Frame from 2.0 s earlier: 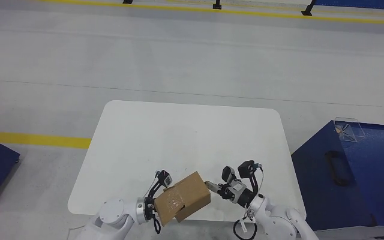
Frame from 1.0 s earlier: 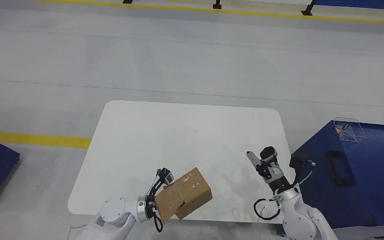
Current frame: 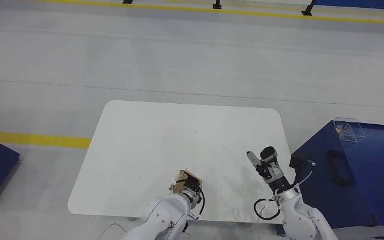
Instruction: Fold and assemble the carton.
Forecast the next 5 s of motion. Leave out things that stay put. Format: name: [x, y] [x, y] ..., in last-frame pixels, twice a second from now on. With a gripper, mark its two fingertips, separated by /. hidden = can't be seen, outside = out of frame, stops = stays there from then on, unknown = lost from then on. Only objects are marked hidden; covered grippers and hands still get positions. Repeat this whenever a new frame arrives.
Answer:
robot's left gripper: [197, 187]/[197, 187] [200, 186]/[184, 176] [192, 180]/[155, 157] [193, 186]/[160, 157] [175, 208]/[161, 168] [160, 217]/[159, 181] [156, 218]/[169, 186] [162, 212]/[174, 181] [162, 212]/[175, 181] [165, 213]/[178, 182] [166, 216]/[176, 183]
robot's right gripper: [247, 153]/[265, 149] [247, 153]/[265, 149] [247, 153]/[265, 149] [247, 153]/[265, 149] [215, 160]/[243, 149] [203, 161]/[230, 147] [197, 164]/[225, 151] [190, 167]/[215, 149] [187, 173]/[211, 154] [190, 170]/[216, 152] [208, 191]/[233, 170]

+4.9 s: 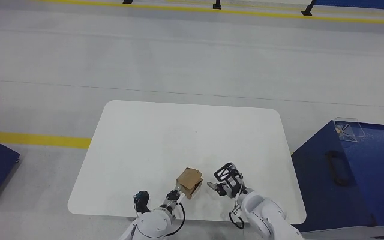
brown cardboard carton: [190, 183] [190, 183] [181, 173] [180, 173] [179, 172] [179, 172] [179, 172] [179, 172] [180, 172] stops
robot's left gripper: [169, 214]/[180, 183] [159, 218]/[167, 184] [167, 225]/[179, 191] [169, 218]/[181, 186] [163, 200]/[175, 170] [160, 186]/[178, 163] [163, 177]/[175, 161] [167, 178]/[175, 166] [167, 176]/[175, 165] [170, 178]/[178, 167] [170, 179]/[178, 168]
robot's right gripper: [206, 185]/[232, 165] [200, 187]/[225, 168] [190, 171]/[215, 153] [187, 165]/[213, 150] [192, 160]/[220, 147] [189, 161]/[217, 147] [181, 161]/[209, 147] [183, 158]/[211, 145] [187, 155]/[216, 144] [184, 163]/[212, 149] [186, 163]/[214, 149]

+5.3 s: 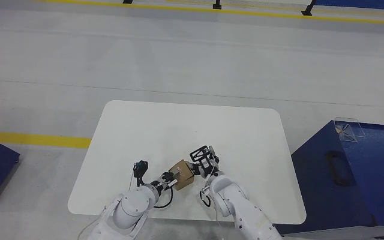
brown cardboard carton: [182, 175] [181, 175] [182, 175] [185, 175] [187, 175] [187, 175] [190, 172] [185, 172] [179, 173] stops
robot's left gripper: [170, 179]/[178, 168] [170, 180]/[178, 169] [169, 179]/[178, 168] [161, 177]/[179, 162] [163, 171]/[195, 185] [170, 169]/[197, 186] [180, 170]/[195, 178] [178, 173]/[187, 169] [158, 173]/[171, 161] [179, 165]/[189, 168] [182, 169]/[182, 169]
robot's right gripper: [184, 163]/[212, 148] [184, 164]/[212, 149] [186, 166]/[213, 151] [191, 160]/[218, 147] [194, 158]/[222, 147] [195, 156]/[223, 147] [195, 156]/[224, 147] [211, 142]/[240, 141] stops

